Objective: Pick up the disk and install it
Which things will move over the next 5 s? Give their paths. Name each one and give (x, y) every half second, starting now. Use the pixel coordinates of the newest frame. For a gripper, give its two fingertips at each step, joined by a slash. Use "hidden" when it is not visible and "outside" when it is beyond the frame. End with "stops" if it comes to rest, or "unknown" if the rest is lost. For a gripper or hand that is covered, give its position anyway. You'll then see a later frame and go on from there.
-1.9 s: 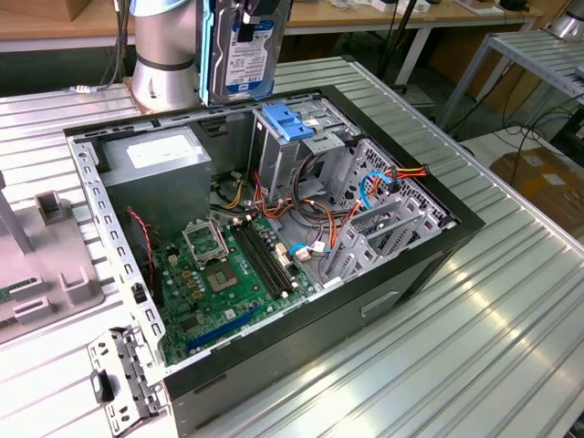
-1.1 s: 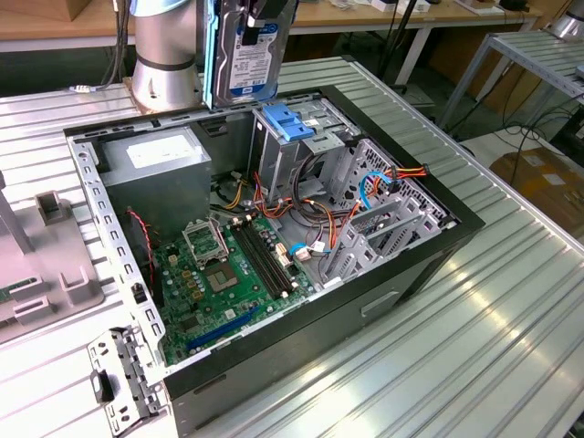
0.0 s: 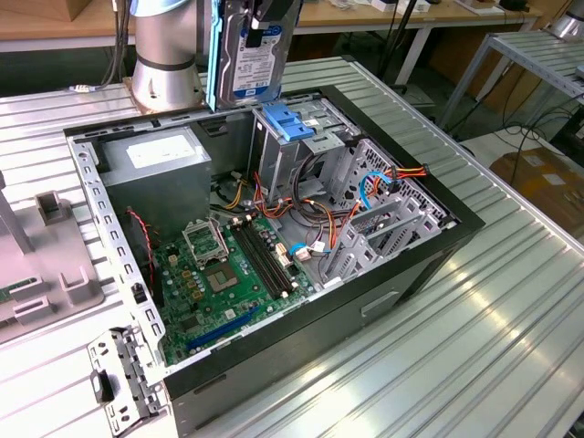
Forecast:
hard disk in blue caddy: (253, 48) (255, 49) (257, 50) (259, 51) (261, 52) (263, 53) (266, 55) (268, 55) (269, 56) stops
gripper: (242, 34)/(252, 45) (244, 35)/(254, 46) (246, 35)/(256, 47) (247, 36)/(258, 48) (250, 37)/(260, 49) (252, 38)/(262, 50) (254, 39)/(265, 51) (256, 40)/(267, 52) (259, 41)/(269, 52) stops

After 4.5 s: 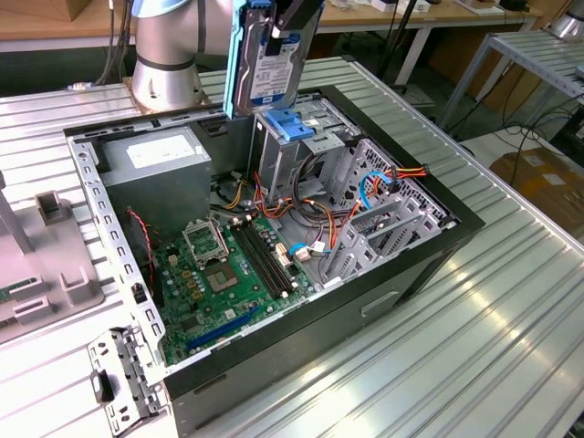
hard disk in blue caddy: (271, 58) (273, 58) (275, 59) (277, 60) (279, 60) (281, 61) (283, 62) (284, 62) (286, 64) stops
gripper: (260, 41)/(271, 53) (262, 42)/(273, 54) (264, 43)/(275, 55) (266, 44)/(277, 56) (268, 45)/(279, 57) (270, 45)/(281, 57) (271, 46)/(282, 58) (273, 47)/(284, 59) (275, 47)/(286, 59) stops

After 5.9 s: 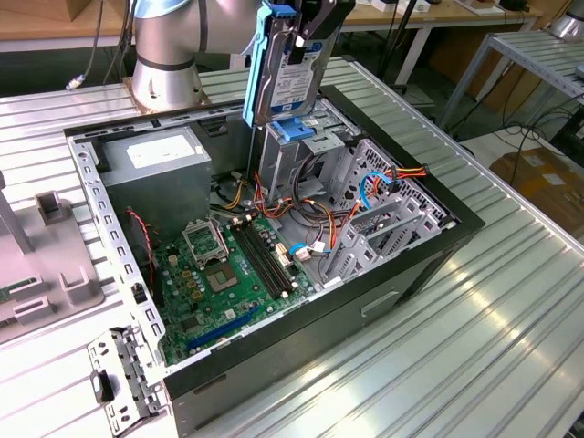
hard disk in blue caddy: (293, 66) (294, 66) (296, 67) (297, 67) (299, 68) (300, 68) (302, 68) (303, 68) stops
gripper: (283, 50)/(294, 62) (284, 50)/(296, 62) (286, 51)/(297, 63) (287, 51)/(299, 63) (289, 51)/(300, 63) (291, 51)/(302, 64) (292, 52)/(303, 64) (294, 52)/(306, 64) (296, 52)/(308, 64) stops

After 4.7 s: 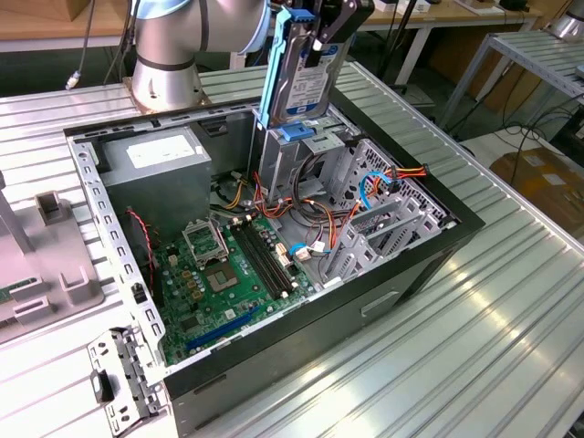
hard disk in blue caddy: (307, 68) (308, 69) (310, 69) (311, 69) (313, 69) (315, 69) (317, 69) (323, 70) (328, 75) (333, 79) (334, 80)
gripper: (299, 53)/(310, 64) (300, 53)/(312, 65) (302, 53)/(314, 65) (304, 53)/(315, 65) (306, 53)/(318, 65) (308, 53)/(320, 65) (310, 53)/(322, 65) (312, 53)/(323, 65) (329, 62)/(341, 74) stops

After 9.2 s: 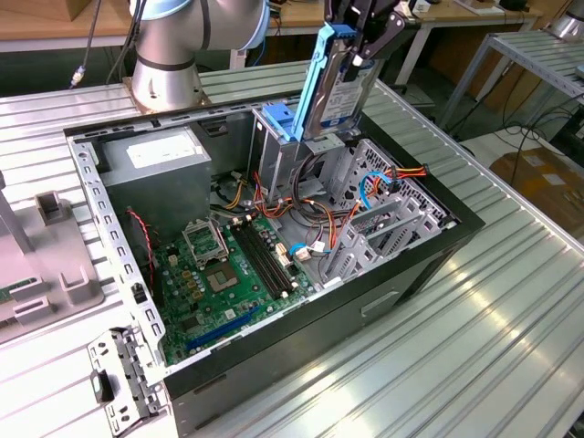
hard disk in blue caddy: (337, 82) (338, 83) (339, 83) (340, 84) (341, 85) (342, 85) (344, 85) (346, 87) (349, 91) (352, 94) (355, 97)
gripper: (335, 66)/(347, 78) (336, 66)/(348, 79) (337, 67)/(349, 79) (338, 68)/(350, 80) (339, 68)/(351, 81) (340, 69)/(353, 81) (342, 69)/(354, 81) (343, 69)/(356, 82) (347, 72)/(359, 85) (352, 77)/(365, 90) (355, 80)/(368, 93)

